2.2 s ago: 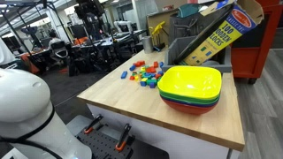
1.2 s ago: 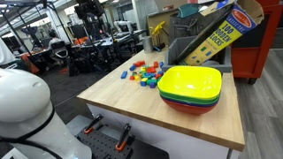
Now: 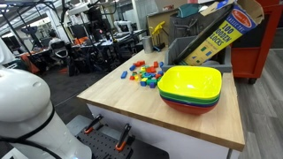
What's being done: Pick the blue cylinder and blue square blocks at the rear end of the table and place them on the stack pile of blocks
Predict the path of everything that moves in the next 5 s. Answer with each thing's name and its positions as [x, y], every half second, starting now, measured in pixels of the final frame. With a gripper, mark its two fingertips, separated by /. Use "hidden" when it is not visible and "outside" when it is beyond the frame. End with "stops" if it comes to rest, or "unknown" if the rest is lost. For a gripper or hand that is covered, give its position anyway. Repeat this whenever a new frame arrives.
gripper: [109, 40]/[98, 41] [111, 44]/[100, 45] [115, 46]/[105, 46] [117, 45]/[107, 46] [119, 51]/[110, 51] [127, 55]/[118, 54] [127, 56]/[118, 54] [132, 57]/[124, 55] [140, 63]/[132, 61] [136, 67]/[128, 64] [138, 69]/[130, 66]

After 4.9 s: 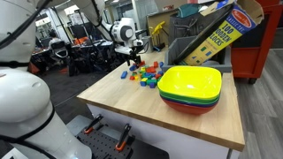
blue cylinder block: [133, 68] [133, 68] [133, 68] [138, 69] [144, 66] [149, 61] [151, 64] [154, 67] [156, 71] [158, 71] [159, 71]
gripper: [137, 68]/[129, 66] [136, 70]/[132, 69] [134, 70]/[131, 69] [140, 71]/[138, 70] [144, 68]/[143, 66] [148, 64]/[146, 61] [153, 63]/[152, 61] [156, 67]/[156, 64] [157, 73]/[158, 71] [158, 73]/[159, 71] [161, 70]/[161, 64]

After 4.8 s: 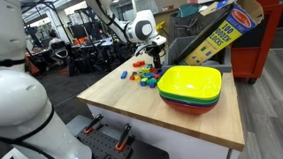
gripper: [160, 72]/[160, 68] [158, 65]/[158, 59] [146, 65]/[143, 59] [134, 63]/[128, 60] [128, 64]/[119, 63] [127, 67]/[117, 67] [131, 69]/[120, 70] [132, 71]/[121, 72] [130, 74]/[123, 74] [127, 74]/[123, 74] [131, 72]/[128, 71]

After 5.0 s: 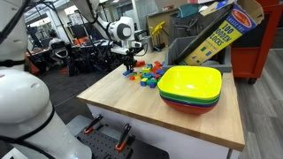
blue rectangular block: [128, 72] [137, 66] [146, 61] [152, 61] [154, 61] [155, 61] [160, 62] [164, 63] stops
gripper: [131, 72]/[128, 71] [140, 66]/[138, 64] [148, 62]/[146, 60] [156, 61]/[153, 59] [159, 61]/[156, 60] [159, 61]/[156, 60] [165, 61]/[161, 61] [169, 61]/[164, 62] [171, 60]/[165, 62] [172, 55]/[160, 59] [165, 54]/[152, 54]

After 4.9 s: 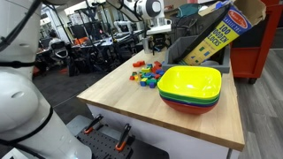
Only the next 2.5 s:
gripper: [167, 53]/[155, 55] [158, 56]/[146, 55] [150, 59]/[139, 58] [147, 58]/[136, 57] [143, 52]/[131, 52] [137, 48]/[124, 48]

